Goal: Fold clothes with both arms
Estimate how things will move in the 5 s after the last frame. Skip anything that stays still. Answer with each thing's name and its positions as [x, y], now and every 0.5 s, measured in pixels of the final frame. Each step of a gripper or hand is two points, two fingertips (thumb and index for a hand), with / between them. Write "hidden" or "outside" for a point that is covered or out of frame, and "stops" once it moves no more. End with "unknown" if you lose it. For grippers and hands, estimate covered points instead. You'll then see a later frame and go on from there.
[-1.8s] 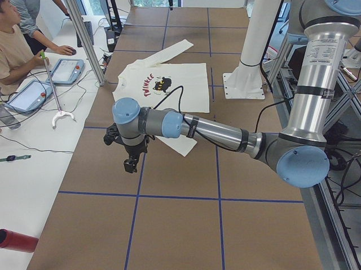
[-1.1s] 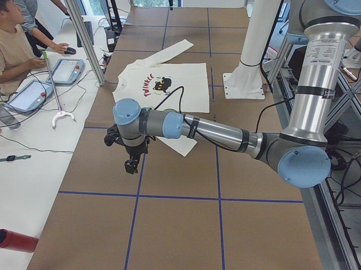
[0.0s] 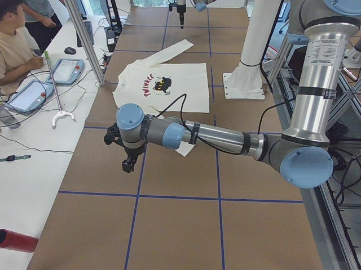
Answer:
hand (person in grey shirt) on the right: [51, 26]/[56, 25] [51, 18]/[55, 16] [51, 9]/[55, 7] [52, 7]/[55, 4] [52, 10]/[56, 7] [52, 14]/[56, 11] outside outside outside outside [47, 35]/[51, 33]
robot's left gripper: [132, 170]/[143, 153] [131, 169]/[141, 152] [131, 168]/[141, 151] [131, 168]/[141, 151] [131, 168]/[141, 151] [131, 168]/[141, 151] [131, 168]/[141, 151] [131, 166]/[141, 150] [129, 164]/[140, 147] [128, 159]/[140, 142] [130, 157]/[140, 141]
robot's right gripper: [182, 29]/[182, 24] [182, 38]/[184, 34] [183, 41]/[185, 38] [185, 42]/[186, 40] [185, 42]/[186, 41] [185, 41]/[185, 41] [182, 41]/[182, 41] [169, 46]/[169, 46] [163, 60]/[164, 60] [157, 82]/[157, 81] [158, 94]/[158, 94]

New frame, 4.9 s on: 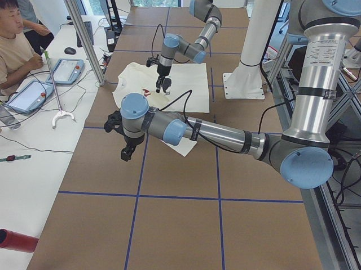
cream long-sleeve shirt: [161, 96] [161, 96] [161, 96] [161, 96] [161, 96] [161, 96] [161, 95] [160, 93] [160, 91] [160, 89] [161, 87]
hand (person in beige shirt) on the left: [39, 56]/[43, 62] [39, 56]/[43, 62] [39, 56]/[42, 62] [22, 44]/[27, 50] [11, 37]/[17, 42] outside outside outside [24, 53]/[28, 58] [28, 54]/[31, 59] [33, 55]/[35, 60]
hand (person in grey shirt) on the right: [45, 34]/[50, 32] [57, 44]/[62, 41] [69, 55]/[74, 51] stops
robot's left gripper: [129, 158]/[140, 141] [147, 146]/[153, 130] [178, 152]/[178, 137] [188, 157]/[188, 143] [187, 156]/[187, 143] [184, 157]/[185, 146] [186, 150]/[186, 148] [187, 140]/[187, 140] [169, 98]/[169, 98] [153, 65]/[153, 64] [165, 62]/[165, 62]
robot's right gripper: [158, 93]/[158, 93] [153, 93]/[155, 89] [151, 66]/[155, 64] [150, 47]/[153, 44] [150, 45]/[153, 43] [150, 45]/[153, 43] [150, 46]/[153, 43] [151, 45]/[154, 43] [157, 42]/[159, 39] [159, 40]/[162, 38] [160, 40]/[162, 38]

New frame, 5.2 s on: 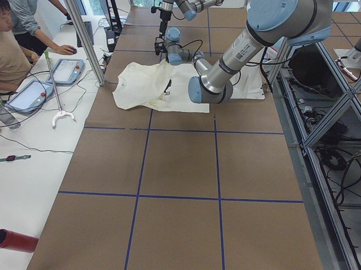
hand (person in grey shirt) on the right: [70, 54]/[76, 51] [70, 54]/[76, 51] [70, 54]/[76, 51] [70, 54]/[76, 51] [65, 53]/[70, 50] [59, 53]/[64, 48] [62, 41]/[67, 38] [66, 29]/[71, 27] [64, 22]/[69, 20] [59, 17]/[64, 14] [52, 18]/[57, 15]
robot's left gripper: [167, 61]/[167, 60] [167, 59]/[167, 59] [167, 63]/[166, 55] [165, 73]/[164, 62] [166, 81]/[165, 70] [167, 86]/[166, 75] stops
robot's right gripper: [161, 39]/[163, 37] [165, 36]/[166, 33] [166, 36]/[167, 33] [174, 45]/[176, 42] [189, 56]/[193, 53] [198, 61]/[202, 58] [201, 63]/[205, 59] [204, 64]/[208, 60] [205, 66]/[209, 62] stops

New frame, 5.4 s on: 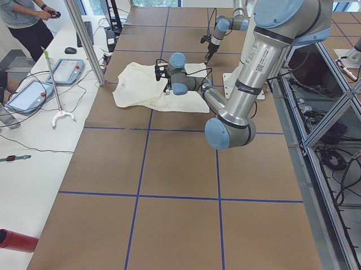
cream long-sleeve shirt: [161, 87] [161, 87] [161, 87] [161, 87] [161, 87] [161, 87] [162, 87] [166, 85] [170, 84] [171, 83] [165, 84]
hand (person in beige shirt) on the left: outside outside outside [12, 68]/[16, 72] [9, 63]/[13, 66] [6, 58]/[10, 61] [5, 54]/[8, 57] [5, 55]/[8, 58] [5, 55]/[9, 58] [5, 56]/[10, 58] [7, 56]/[12, 59]
hand (person in grey shirt) on the right: [46, 19]/[51, 16] [50, 21]/[54, 20] [53, 24]/[57, 24] [55, 25]/[59, 26] outside outside outside outside outside outside outside
robot's left gripper: [169, 88]/[167, 76] [169, 91]/[167, 79] [188, 101]/[184, 91] [208, 111]/[203, 102] [212, 114]/[206, 106] [211, 113]/[208, 108] [210, 110]/[209, 110] [212, 106]/[212, 106] [219, 94]/[219, 94] [218, 89]/[218, 88] [195, 89]/[195, 88]
robot's right gripper: [206, 65]/[206, 65] [205, 64]/[205, 64] [204, 64]/[204, 63] [203, 63]/[203, 63] [203, 63]/[203, 63] [203, 63]/[203, 63] [203, 62]/[203, 62] [203, 60]/[203, 60] [212, 54]/[212, 54] [208, 48]/[208, 48] [189, 52]/[189, 52]

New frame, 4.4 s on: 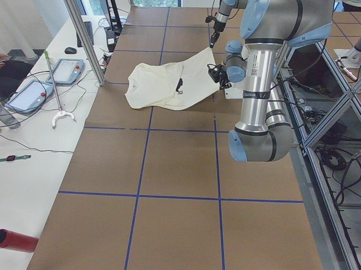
cream long-sleeve shirt: [173, 83] [167, 84] [161, 85] [156, 86] stops
hand (person in beige shirt) on the left: [5, 56]/[9, 58] [7, 56]/[11, 59] [8, 57]/[13, 60] [10, 57]/[15, 60] stops
robot's left gripper: [220, 89]/[220, 89] [202, 88]/[201, 88] [176, 91]/[176, 90] [155, 99]/[155, 99] [146, 104]/[146, 104] [143, 107]/[143, 106] [142, 107]/[142, 106] [143, 109]/[143, 107] [144, 111]/[144, 106] [145, 109]/[145, 104] [146, 109]/[146, 103]
robot's right gripper: [211, 49]/[211, 49] [195, 51]/[195, 51] [172, 53]/[172, 53] [156, 55]/[157, 55] [152, 57]/[152, 57] [150, 58]/[150, 58] [148, 60]/[148, 60] [145, 60]/[145, 60] [143, 60]/[145, 59] [155, 59]/[159, 56] [168, 61]/[173, 59]

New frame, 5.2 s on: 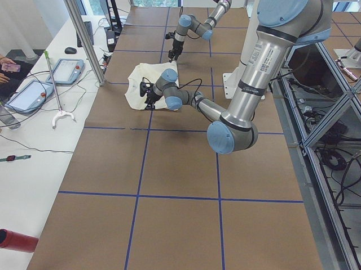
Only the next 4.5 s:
cream long-sleeve shirt: [153, 87] [156, 84] [158, 82] [163, 80] [177, 77] [191, 74] [196, 73] stops
hand (person in beige shirt) on the left: [9, 60]/[15, 63] [9, 59]/[15, 62] [9, 58]/[15, 61] [9, 57]/[15, 60] [8, 57]/[14, 60] [8, 57]/[13, 61] [12, 59]/[17, 63] [20, 60]/[24, 64] [27, 59]/[31, 62] [35, 58]/[39, 60]
robot's left gripper: [146, 109]/[146, 103] [146, 109]/[146, 103] [146, 108]/[146, 103] [146, 106]/[146, 100] [152, 99]/[152, 92] [168, 89]/[167, 81] [192, 93]/[189, 84] [197, 96]/[193, 89] [192, 96]/[191, 92] [187, 95]/[187, 94]
robot's right gripper: [170, 63]/[175, 61] [171, 65]/[176, 63] [174, 63]/[174, 63] [190, 52]/[190, 52] [218, 51]/[218, 51] [224, 55]/[225, 53] [195, 48]/[200, 46] [185, 47]/[190, 45] stops

